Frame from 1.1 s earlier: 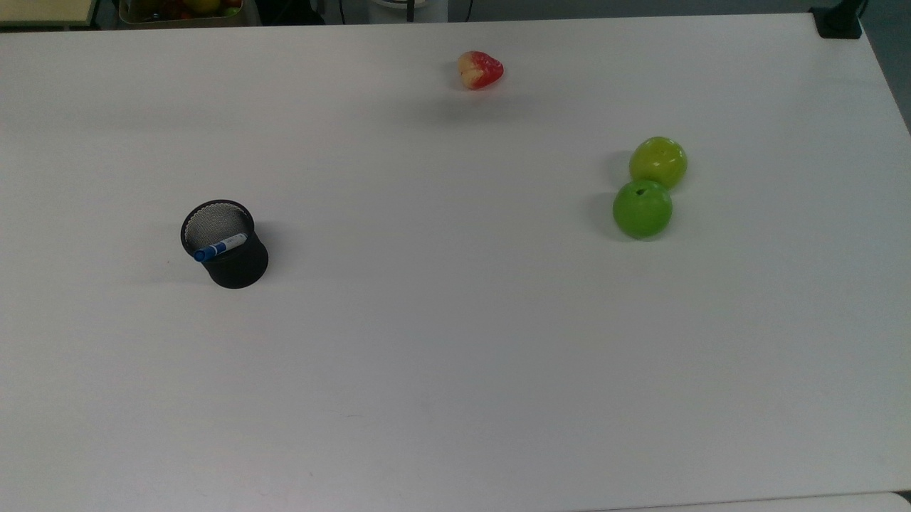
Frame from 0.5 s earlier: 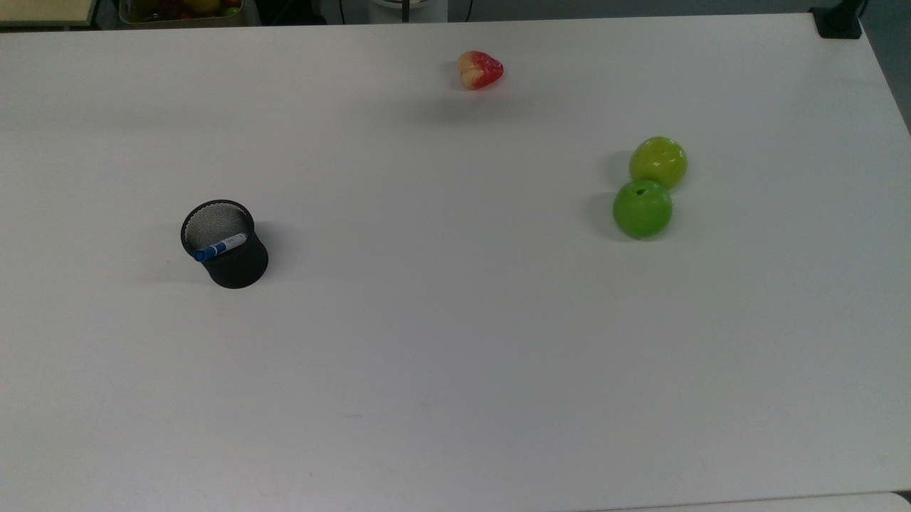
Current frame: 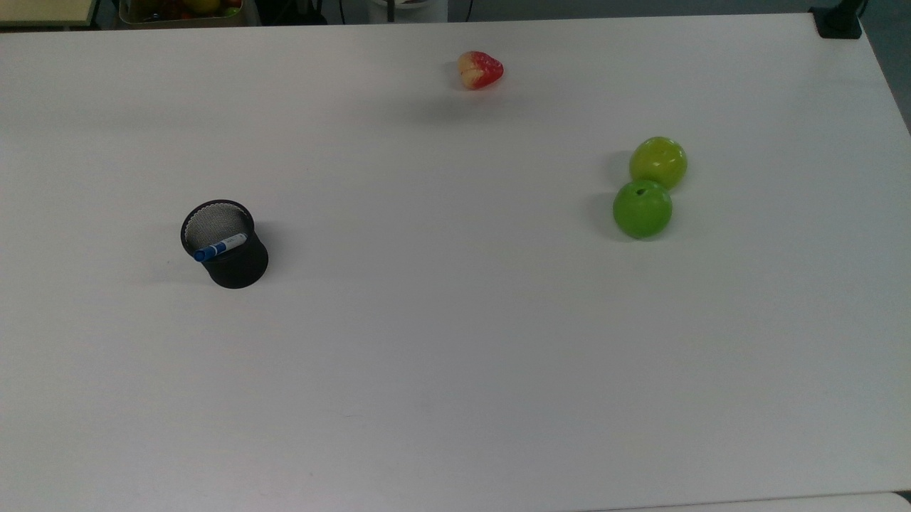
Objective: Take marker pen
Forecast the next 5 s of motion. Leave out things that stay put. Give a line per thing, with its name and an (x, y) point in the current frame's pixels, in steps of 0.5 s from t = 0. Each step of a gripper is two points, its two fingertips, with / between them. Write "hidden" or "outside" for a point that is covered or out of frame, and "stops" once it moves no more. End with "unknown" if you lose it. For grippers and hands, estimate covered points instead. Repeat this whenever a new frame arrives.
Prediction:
blue-capped white marker pen: (221, 247) (221, 247) (221, 247) (221, 247) (221, 247) (221, 247) (221, 247) (220, 247) (219, 247) (217, 244) (205, 227)
gripper: (303, 9)/(382, 16) (232, 13)/(312, 21) (206, 67)/(284, 77) (184, 148)/(261, 160) (170, 214)/(241, 226) (176, 249)/(225, 258) (186, 254)/(218, 260) (189, 255)/(216, 260) (196, 257)/(209, 259) (192, 255)/(206, 258) (180, 238)/(194, 241)

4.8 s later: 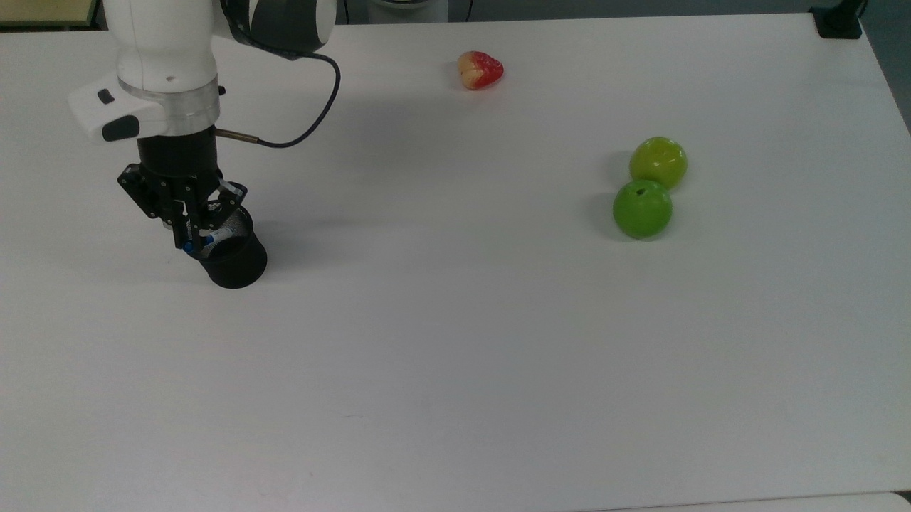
blue-capped white marker pen: (212, 238) (191, 209) (195, 185) (294, 171) (391, 162) (433, 173) (445, 183) (450, 197) stops
gripper: (185, 247)/(199, 249) (162, 207)/(177, 210) (148, 164)/(164, 167) (270, 173)/(285, 174) (387, 172)/(401, 172) (433, 192)/(445, 191) (440, 206)/(452, 205) (440, 206)/(456, 205) (412, 204)/(474, 200) (412, 204)/(476, 200) (389, 152)/(459, 149)

